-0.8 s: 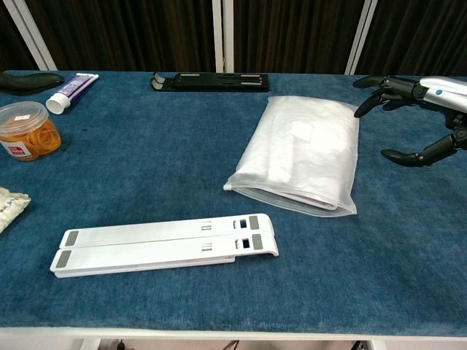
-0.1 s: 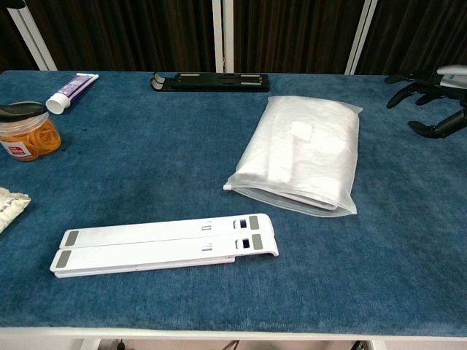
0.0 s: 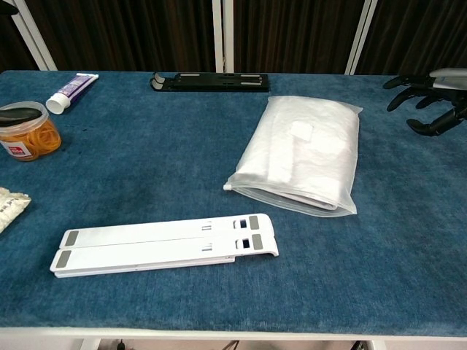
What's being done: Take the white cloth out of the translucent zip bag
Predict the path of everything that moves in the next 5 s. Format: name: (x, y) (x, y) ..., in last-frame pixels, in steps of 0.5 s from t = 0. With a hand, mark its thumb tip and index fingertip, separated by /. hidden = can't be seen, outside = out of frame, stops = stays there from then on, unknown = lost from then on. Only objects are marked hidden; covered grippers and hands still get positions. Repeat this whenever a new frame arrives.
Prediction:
translucent zip bag: (301, 155) (246, 167) (192, 175) (174, 174) (175, 175) (191, 161) (218, 151) (221, 149) (221, 149) (231, 154) (239, 155)
folded white cloth: (301, 152) (246, 164) (192, 173) (174, 172) (175, 172) (190, 159) (216, 150) (220, 149) (220, 149) (230, 154) (238, 154)
white folding laptop stand: (166, 245) (166, 251) (165, 258) stops
left robot hand: (40, 113)/(17, 11) (28, 124)/(24, 18) (16, 133)/(27, 24) (7, 135)/(17, 24) (3, 137)/(10, 23) (6, 133)/(16, 19) (29, 136)/(48, 27) (107, 151)/(146, 76) (152, 166)/(191, 105) (187, 172)/(205, 134) (204, 176)/(211, 143)
right robot hand: (408, 122)/(388, 109) (314, 133)/(300, 117) (228, 140)/(217, 119) (195, 148)/(172, 128) (170, 198)/(145, 182) (222, 210)/(197, 196) (340, 155)/(317, 141) (374, 115)/(352, 87) (390, 120)/(368, 91) (398, 138)/(377, 115) (350, 158)/(334, 134)

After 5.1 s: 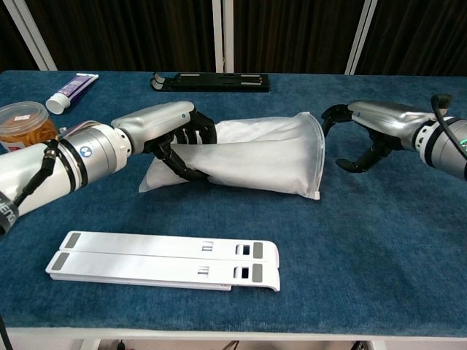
translucent zip bag: (240, 155) (233, 155) (232, 154) (237, 149) (237, 150) (237, 150) (237, 150) (238, 147) (233, 135) (200, 122) (198, 140)
folded white cloth: (239, 154) (235, 155) (235, 154) (240, 150) (240, 150) (240, 150) (240, 150) (243, 147) (274, 131) (359, 108) (368, 132)
left robot hand: (207, 177)/(212, 144) (204, 177)/(211, 144) (192, 174)/(207, 131) (153, 149)/(173, 100) (157, 120)/(164, 94) (171, 121)/(172, 103) (179, 121)/(179, 109) (178, 117)/(177, 108) (159, 110)/(159, 101) (109, 94)/(111, 80) (64, 84)/(63, 38)
right robot hand: (337, 162)/(323, 137) (306, 174)/(296, 143) (299, 170)/(291, 141) (310, 162)/(301, 136) (311, 166)/(301, 138) (311, 166)/(301, 138) (312, 166)/(301, 138) (314, 161)/(304, 134) (341, 130)/(334, 108) (414, 85)/(411, 66) outside

